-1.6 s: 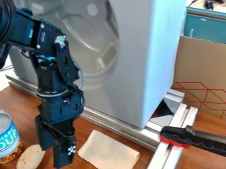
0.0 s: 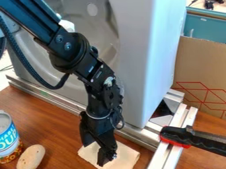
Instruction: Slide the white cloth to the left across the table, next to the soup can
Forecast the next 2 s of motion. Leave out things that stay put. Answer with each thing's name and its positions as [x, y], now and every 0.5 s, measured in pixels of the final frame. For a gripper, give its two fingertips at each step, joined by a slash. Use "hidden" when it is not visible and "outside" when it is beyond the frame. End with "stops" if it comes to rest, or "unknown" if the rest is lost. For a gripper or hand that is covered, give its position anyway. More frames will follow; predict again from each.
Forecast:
white folded cloth: [109, 152] [101, 150] [93, 147] [76, 143] [61, 139]
black robot gripper: [86, 145]/[101, 165] [81, 143]/[97, 161] [76, 141]/[92, 157] [55, 133]/[70, 147] [36, 124]/[50, 137]

